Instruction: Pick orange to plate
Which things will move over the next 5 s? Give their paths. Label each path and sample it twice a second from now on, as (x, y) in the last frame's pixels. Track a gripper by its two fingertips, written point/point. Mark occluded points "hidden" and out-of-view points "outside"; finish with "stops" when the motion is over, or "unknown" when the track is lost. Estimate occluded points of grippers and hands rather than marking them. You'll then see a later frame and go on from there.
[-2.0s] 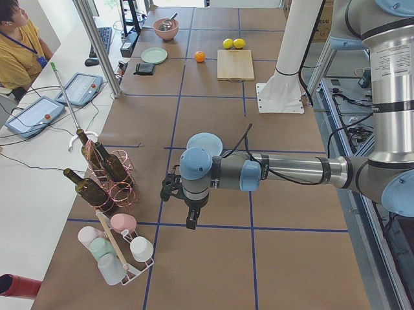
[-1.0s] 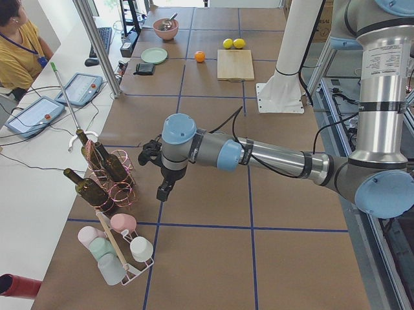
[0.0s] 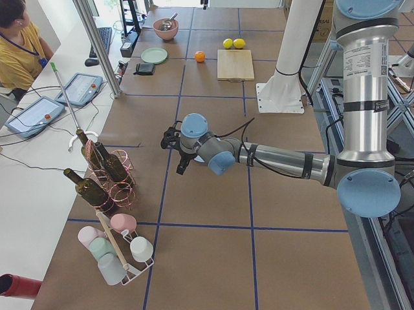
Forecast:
light blue plate: (204, 145) (204, 145) (204, 145) (204, 145) (201, 138) (195, 117) (188, 98) stops
robot's left gripper: (182, 171)/(190, 154) (203, 169)/(206, 152) (206, 165)/(206, 155) (204, 163)/(204, 157) (202, 152)/(202, 152) (194, 127)/(194, 126) (189, 107)/(189, 107) (191, 106)/(191, 104) (190, 108)/(191, 98) (177, 114)/(183, 102) (157, 152)/(169, 139)

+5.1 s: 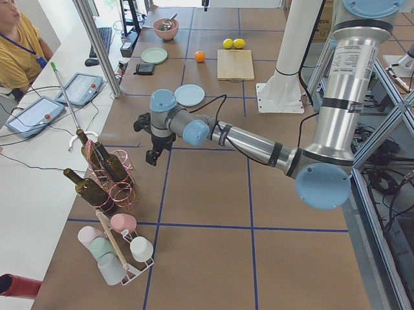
orange: (200, 56) (200, 56) (200, 56) (200, 56) (200, 56) (200, 56) (200, 56) (200, 57) (198, 58) (195, 68) (192, 81)
robot's left gripper: (155, 164)/(168, 151) (175, 209)/(185, 189) (180, 224)/(188, 201) (179, 228)/(187, 206) stops
robot's right gripper: (204, 12)/(202, 7) (204, 12)/(202, 7) (203, 12)/(201, 8) (198, 19)/(196, 14) (194, 40)/(193, 33) (199, 54)/(197, 47) (201, 58)/(199, 51) (202, 62)/(200, 54) (200, 63)/(198, 57) (194, 70)/(194, 64) (189, 89)/(190, 82)

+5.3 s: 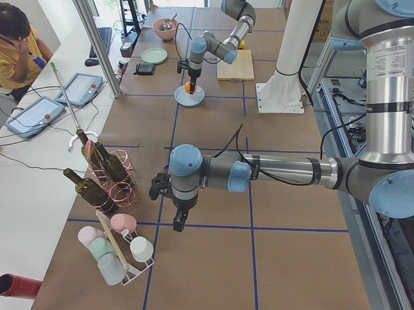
robot's left gripper: (181, 228)/(189, 206) (180, 228)/(189, 205) (180, 228)/(189, 205) (180, 228)/(189, 205) (181, 228)/(189, 206) (182, 228)/(190, 206) (186, 224)/(192, 201) (188, 215)/(194, 192) stops
robot's right gripper: (190, 94)/(191, 86) (190, 95)/(191, 87) (188, 97)/(190, 89) (188, 98)/(190, 88) (184, 89)/(185, 79) (181, 56)/(180, 48) (185, 24)/(181, 18) (197, 11)/(194, 6) (207, 7)/(205, 1) (210, 5)/outside (210, 5)/outside

